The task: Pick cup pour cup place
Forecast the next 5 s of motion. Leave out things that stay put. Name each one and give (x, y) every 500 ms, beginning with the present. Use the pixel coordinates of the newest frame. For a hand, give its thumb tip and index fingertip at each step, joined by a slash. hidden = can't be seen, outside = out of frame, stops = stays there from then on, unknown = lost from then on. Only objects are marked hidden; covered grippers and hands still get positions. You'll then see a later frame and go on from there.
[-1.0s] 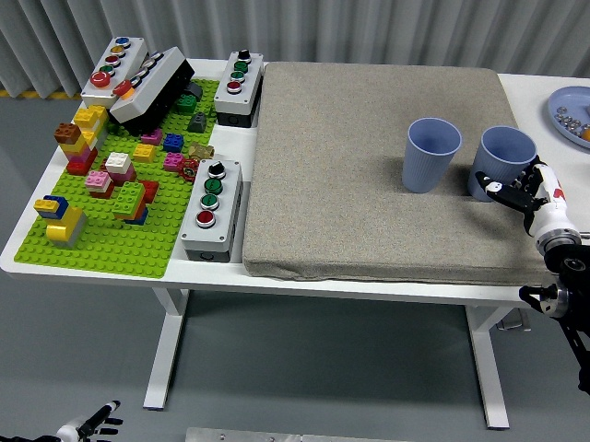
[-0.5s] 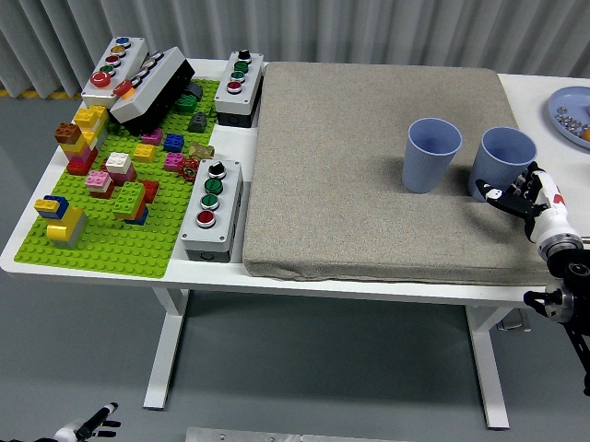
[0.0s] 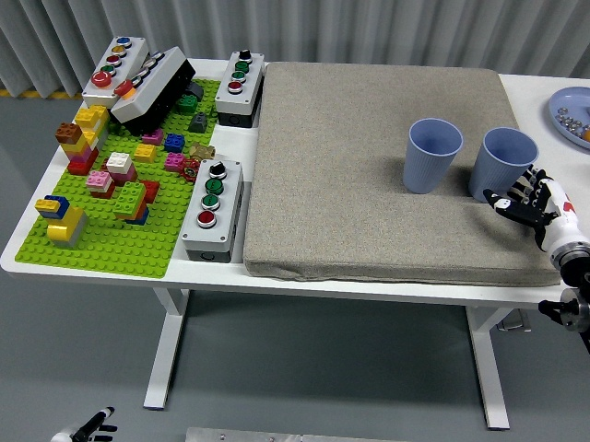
left robot hand: (112, 409)/(117, 428) (110, 409)/(114, 428) (109, 407)/(114, 426) (97, 404)/(102, 424) (95, 403)/(102, 422) (102, 402)/(108, 421) (108, 404)/(113, 423) (110, 408)/(116, 428) (109, 415)/(115, 435) stops
right robot hand: (485, 191)/(528, 166) (503, 196)/(538, 161) (514, 185)/(551, 149) (530, 159)/(569, 119) outside outside outside outside outside outside outside

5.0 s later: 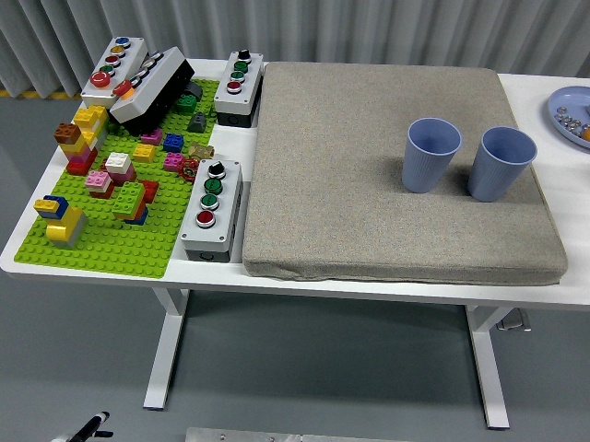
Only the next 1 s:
left robot hand: (107, 413)/(113, 434) (103, 419)/(110, 439) (94, 436)/(100, 440)

